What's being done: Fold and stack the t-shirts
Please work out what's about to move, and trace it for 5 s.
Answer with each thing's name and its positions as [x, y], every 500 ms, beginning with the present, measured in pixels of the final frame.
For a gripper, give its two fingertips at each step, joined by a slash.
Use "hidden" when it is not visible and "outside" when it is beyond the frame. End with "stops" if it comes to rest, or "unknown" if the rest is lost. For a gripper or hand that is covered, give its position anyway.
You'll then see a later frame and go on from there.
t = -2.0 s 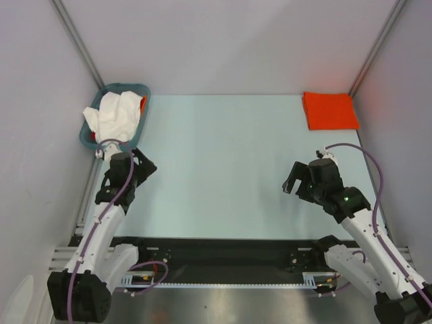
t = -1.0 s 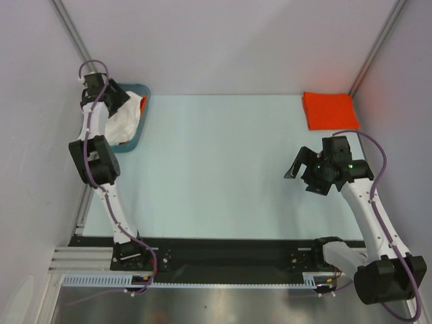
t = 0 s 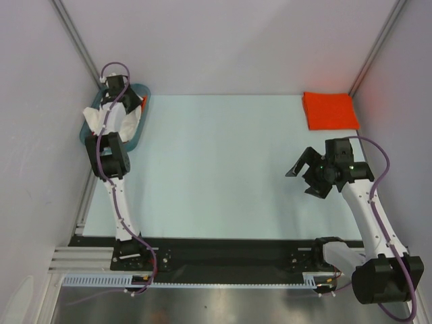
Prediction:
white t-shirt with black print: [116, 117] [116, 115] [153, 69] [215, 175] [216, 177] [216, 177] [204, 163] [205, 154] [223, 178] [225, 181] [225, 182]
robot's left gripper: [136, 107]/[141, 103] [133, 88]/[133, 88] [133, 32]/[133, 32] [164, 147]/[183, 140] [181, 181]/[200, 180] [177, 187]/[187, 186] [182, 146]/[182, 146] [167, 170]/[169, 169] [177, 176]/[194, 172] [248, 162]/[263, 167] [263, 183]/[278, 194]
robot's right gripper: [288, 175]/[306, 190] [284, 174]/[301, 189] [277, 167]/[298, 178] [258, 176]/[278, 180] [242, 196]/[257, 199] [241, 195]/[249, 197] [235, 152]/[235, 152] [249, 141]/[249, 141] [272, 193]/[273, 194] [286, 194]/[298, 209] [295, 196]/[308, 210]

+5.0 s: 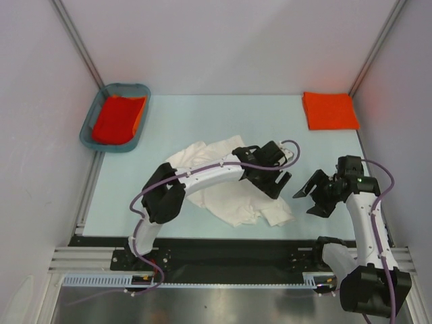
white t-shirt with black print: [225, 182] [225, 182] [225, 182] [225, 182] [225, 182] [225, 182] [225, 182] [225, 182] [225, 180] [217, 154] [166, 60]
robot's left gripper: [262, 186]/[277, 197] [264, 197]/[272, 204] [268, 200]/[268, 200] [245, 178]/[258, 185] [183, 195]/[202, 194] [191, 138]/[206, 139] [213, 132]/[228, 136] [219, 143]/[226, 145] [222, 144]/[222, 144] [198, 77]/[198, 77] outside
robot's right gripper: [295, 197]/[307, 210] [288, 209]/[300, 222] [284, 212]/[295, 223] [285, 184]/[299, 194] [270, 192]/[284, 197] [273, 190]/[280, 193] [272, 191]/[280, 194] [273, 191]/[281, 195] [275, 197]/[275, 197] [258, 134]/[258, 134] [233, 35]/[233, 35]

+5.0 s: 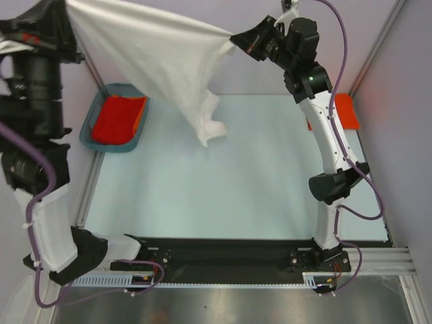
white t-shirt with black print: [164, 55] [194, 124] [217, 164] [228, 170] stops
robot's left gripper: outside [205, 108]/[205, 108] [287, 202]/[290, 206] [225, 173]/[237, 177] [156, 163]/[165, 158] [150, 173]/[158, 170] [154, 171]/[165, 168] [156, 173]/[163, 170] [158, 170]/[160, 169] [157, 168]/[157, 168] [158, 162]/[158, 162]
robot's right gripper: [233, 38]/[233, 38] [270, 105]/[270, 105] [297, 137]/[297, 137] [304, 149]/[322, 155] [281, 184]/[287, 186] [288, 192]/[297, 198] [286, 191]/[293, 197] [285, 191]/[293, 196] [285, 192]/[292, 197] [291, 202]/[298, 207] [288, 202]/[296, 209]

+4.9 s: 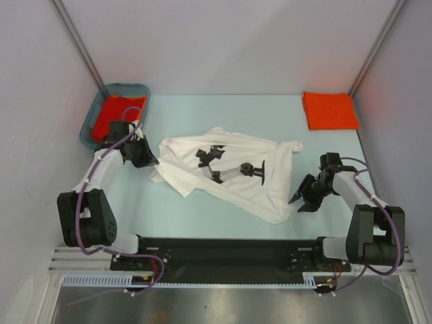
white t-shirt with black print: [228, 170] [228, 170] [226, 167] [215, 138] [224, 142] [216, 160] [234, 163] [240, 155] [240, 138] [220, 118] [209, 155]
robot's left gripper: [157, 163]/[157, 163] [159, 162]/[159, 162] [159, 161]/[159, 161] [139, 106]/[139, 106] [85, 62]/[85, 62] [95, 10]/[95, 10] [184, 94]/[184, 94] [198, 89]/[198, 89] [188, 41]/[188, 41] [100, 10]/[100, 10] [34, 25]/[34, 25]
robot's right gripper: [290, 202]/[298, 210] [286, 205]/[292, 211] [291, 204]/[291, 204] [328, 120]/[328, 120] [382, 106]/[382, 106] [363, 108]/[363, 108] [324, 129]/[324, 129] [322, 133]/[322, 133] [337, 114]/[337, 114] [387, 91]/[387, 91] [409, 92]/[409, 92]

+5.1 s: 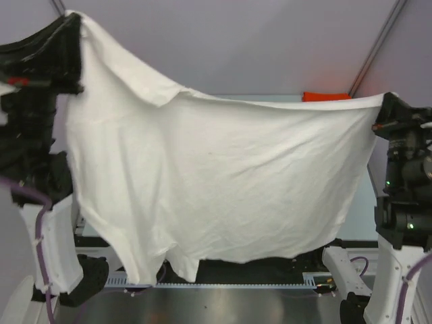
white t-shirt with black print: [208, 165] [244, 184] [250, 176] [250, 177] [250, 181] [250, 185] stops
robot's left gripper: [79, 8]/[79, 8] [194, 95]/[194, 95] [205, 95]/[205, 95] [201, 98]/[201, 98] [193, 122]/[193, 122] [189, 141]/[189, 141] [188, 148]/[188, 148] [185, 152]/[185, 152] [186, 159]/[186, 159] [171, 153]/[184, 147] [176, 133]/[189, 130]
robot's right gripper: [390, 92]/[390, 92] [332, 138]/[332, 138] [335, 131]/[335, 131] [333, 142]/[333, 142] [329, 153]/[329, 153] [335, 156]/[335, 156] [332, 162]/[332, 162] [333, 165]/[333, 165] [334, 165]/[334, 165] [334, 165]/[347, 174] [327, 151]/[338, 158]

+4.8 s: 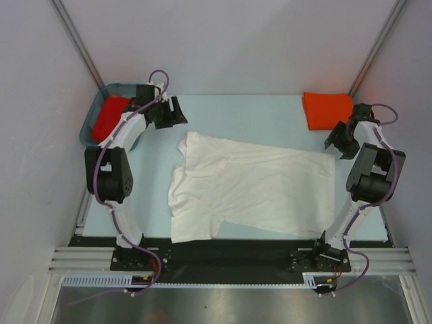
white t-shirt with black print: [250, 186] [250, 186] [250, 186] [250, 186] [250, 186] [248, 184] [244, 170] [243, 165] stops
robot's left gripper: [173, 125]/[186, 122] [178, 138]/[191, 135] [180, 141]/[188, 139] [185, 142]/[185, 142] [187, 141]/[187, 141] [185, 133]/[185, 133] [182, 109]/[182, 109] [166, 113]/[175, 109] [172, 132]/[181, 128] [181, 148]/[187, 144] [184, 148]/[189, 146]
robot's right gripper: [327, 149]/[341, 158] [329, 153]/[338, 158] [329, 153]/[338, 158] [329, 154]/[338, 159] [327, 158]/[336, 162] [329, 157]/[329, 157] [327, 147]/[327, 147] [328, 141]/[343, 148] [323, 148]/[332, 154] [233, 142]/[239, 147] [219, 144]/[222, 149]

